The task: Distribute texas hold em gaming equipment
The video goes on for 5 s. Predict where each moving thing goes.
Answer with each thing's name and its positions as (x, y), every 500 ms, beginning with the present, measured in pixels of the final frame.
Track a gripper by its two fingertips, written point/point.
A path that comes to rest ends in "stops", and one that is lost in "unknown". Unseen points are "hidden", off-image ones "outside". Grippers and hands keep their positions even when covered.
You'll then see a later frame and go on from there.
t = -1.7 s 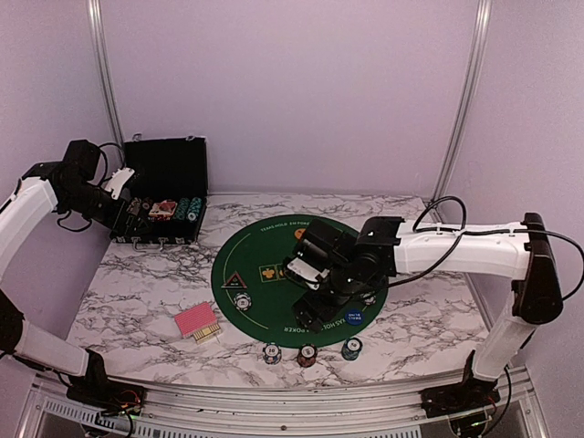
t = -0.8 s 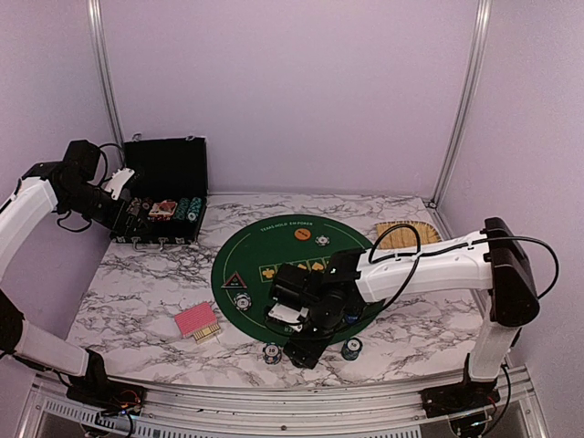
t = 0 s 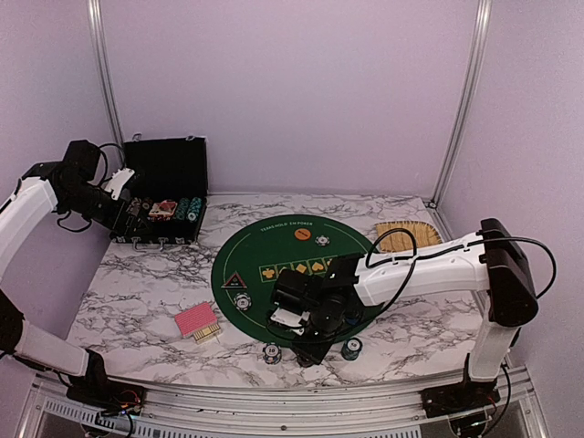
red and black poker chips: (308, 353) (308, 353) (308, 353) (306, 352) (281, 332) (259, 321) (251, 317) stops
robot's right gripper: (302, 362)/(311, 348) (300, 364)/(312, 346) (303, 362)/(312, 348) (302, 359)/(310, 346) (275, 334)/(284, 321) (247, 322)/(257, 311) (246, 326)/(256, 316) (246, 319)/(261, 305) (284, 341)/(303, 319) (296, 367)/(314, 344) (297, 365)/(310, 349)

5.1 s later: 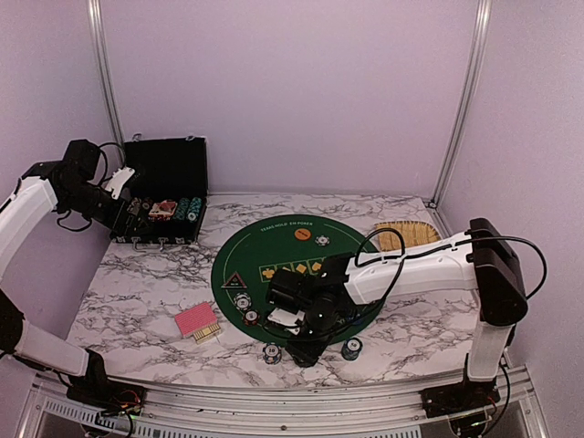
red and black poker chips: (308, 355) (307, 354) (306, 312) (324, 271) (341, 235) (340, 240) (339, 241) hidden (339, 241) stops
robot's right gripper: (298, 365)/(309, 349) (299, 360)/(308, 348) (301, 313)/(311, 303) (318, 239)/(330, 234) (337, 237)/(348, 233) (334, 242)/(345, 238) (332, 234)/(347, 230) (301, 263)/(324, 246) (287, 360)/(306, 332) (295, 370)/(312, 345) (298, 363)/(311, 344)

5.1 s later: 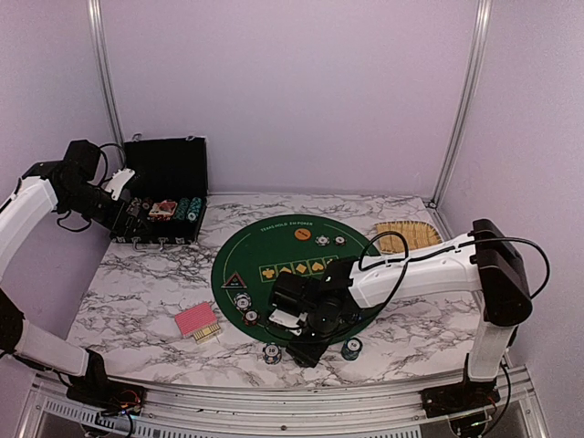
red and black poker chips: (307, 356) (307, 356) (307, 356) (318, 336) (335, 327) stops
robot's right gripper: (298, 363)/(311, 345) (301, 363)/(312, 349) (303, 362)/(312, 350) (310, 342)/(320, 331) (330, 330)/(341, 320) (332, 332)/(342, 323) (329, 324)/(343, 312) (335, 346)/(356, 324) (341, 354)/(362, 333) (342, 355)/(358, 339) (345, 352)/(356, 341)

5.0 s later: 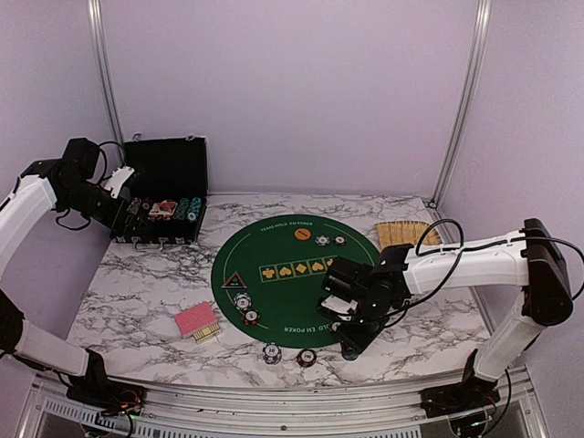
green poker chips: (351, 346) (323, 327) (300, 313) (285, 308) (270, 302) (265, 300) stops
robot's right gripper: (345, 352)/(356, 341) (334, 334)/(345, 324) (277, 313)/(287, 303) (257, 306)/(267, 297) (256, 306)/(271, 293) (268, 294)/(286, 279) (336, 334)/(361, 313) (337, 349)/(362, 330) (338, 353)/(358, 337) (340, 355)/(355, 344) (344, 352)/(355, 342)

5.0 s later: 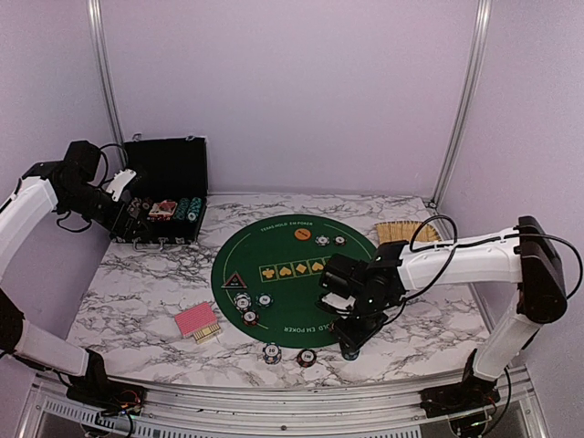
green poker chips: (350, 343) (337, 289) (325, 241) (326, 249) stops
robot's right gripper: (343, 350)/(355, 341) (330, 288)/(342, 281) (320, 242)/(332, 237) (321, 251)/(332, 247) (320, 252)/(334, 247) (325, 252)/(343, 245) (327, 323)/(353, 303) (337, 357)/(363, 336) (336, 360)/(356, 343) (340, 357)/(354, 345) (344, 353)/(355, 343)

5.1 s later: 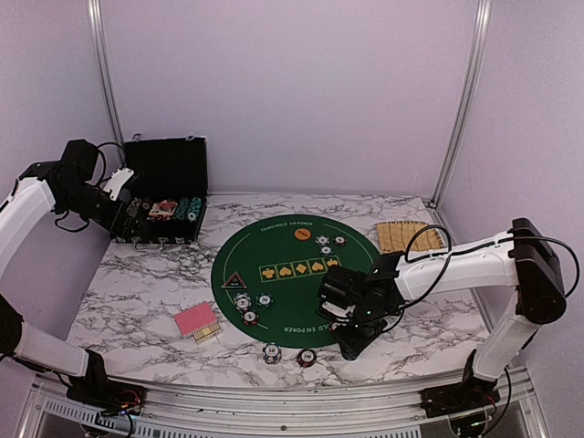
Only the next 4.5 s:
green poker chips: (349, 347) (346, 315) (332, 307) (328, 306) (333, 310) stops
robot's left gripper: (127, 217)/(149, 230) (126, 216)/(149, 229) (125, 214)/(148, 227) (125, 214)/(147, 227) (125, 214)/(147, 227) (133, 231)/(153, 248) (167, 277)/(182, 301) (154, 240)/(176, 266) (172, 280)/(187, 308) (177, 301)/(188, 331)
robot's right gripper: (345, 352)/(356, 342) (342, 315)/(355, 306) (330, 312)/(341, 304) (323, 310)/(334, 302) (328, 314)/(339, 307) (320, 312)/(344, 296) (310, 288)/(341, 272) (317, 279)/(350, 268) (314, 271)/(347, 262) (312, 272)/(345, 264)

